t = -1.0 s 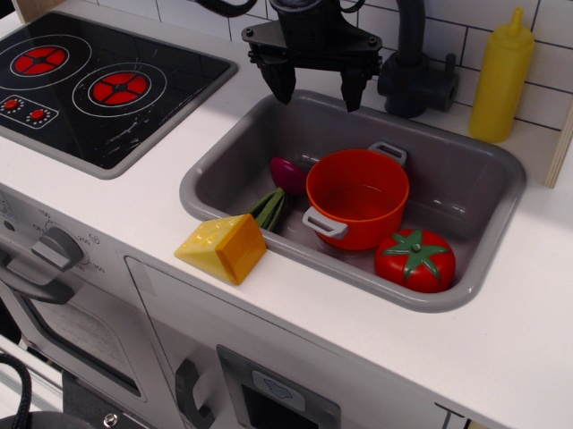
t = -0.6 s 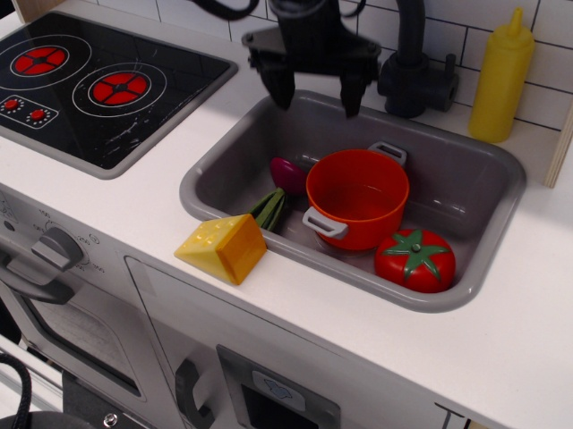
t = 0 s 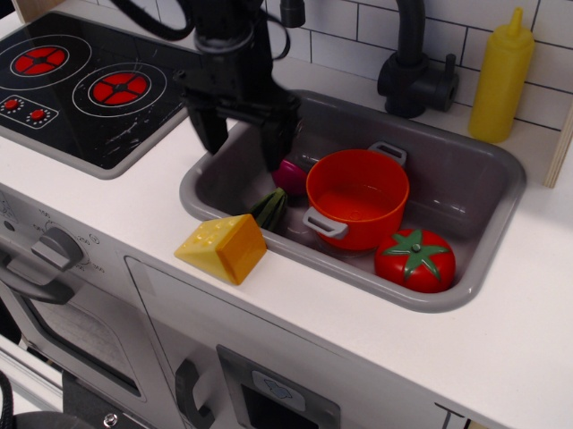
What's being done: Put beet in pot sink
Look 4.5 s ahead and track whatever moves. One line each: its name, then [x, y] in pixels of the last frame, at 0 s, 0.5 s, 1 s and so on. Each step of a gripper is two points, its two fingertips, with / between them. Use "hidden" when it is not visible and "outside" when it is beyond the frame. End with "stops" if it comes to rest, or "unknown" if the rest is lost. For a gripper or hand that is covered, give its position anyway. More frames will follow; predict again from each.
purple toy beet with green leaves: [280, 190] [280, 190] [280, 190] hidden hidden [270, 152] [268, 109] [319, 143] [338, 154] [355, 197]
black robot gripper: [213, 153]/[272, 170] [214, 188]/[266, 219] [226, 192]/[271, 226] [234, 203]/[271, 230] [242, 217]/[267, 233] [236, 184]/[253, 192] [240, 132]/[253, 137] [292, 161]/[307, 167] [304, 170]/[321, 177] [309, 143]/[357, 159]

